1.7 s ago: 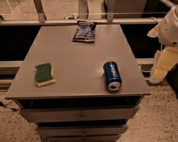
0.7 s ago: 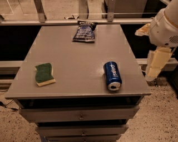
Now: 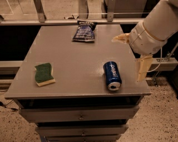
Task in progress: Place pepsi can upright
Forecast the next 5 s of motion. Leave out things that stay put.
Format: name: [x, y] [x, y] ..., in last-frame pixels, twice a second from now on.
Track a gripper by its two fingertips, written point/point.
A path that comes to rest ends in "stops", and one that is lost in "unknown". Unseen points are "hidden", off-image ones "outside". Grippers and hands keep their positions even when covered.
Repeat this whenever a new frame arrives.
blue pepsi can: [112, 76] [112, 76] [112, 76] [112, 76] [112, 76] [112, 76] [112, 76] [112, 76] [111, 75] [110, 74] [108, 71]
robot gripper: [112, 40]/[138, 83] [102, 43]/[135, 81] [99, 44]/[133, 81] [95, 46]/[137, 76] [93, 54]/[137, 75] [92, 63]/[137, 75] [91, 72]/[136, 75] [91, 81]/[132, 80] [97, 83]/[125, 81] [100, 83]/[120, 81] [98, 78]/[118, 78]

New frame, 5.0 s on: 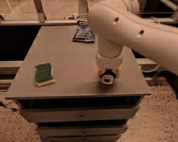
blue pepsi can: [108, 71] [106, 65] [104, 59] [104, 55] [107, 53] [109, 51] [110, 50] [109, 50] [107, 52] [104, 55] [101, 58]
robot gripper: [98, 78]/[118, 78] [96, 71]/[115, 74] [93, 63]/[112, 70] [93, 56]/[109, 67] [96, 50]/[108, 65] [100, 44]/[107, 63] [101, 40]/[105, 61] [102, 37]/[103, 58] [103, 36]/[100, 57] [100, 40]/[96, 59] [99, 44]/[94, 61]

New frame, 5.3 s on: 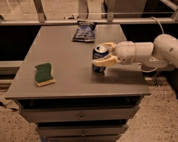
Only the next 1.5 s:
robot gripper: [98, 45]/[92, 62] [97, 47]/[92, 64] [95, 47]/[91, 65] [100, 43]/[99, 74]

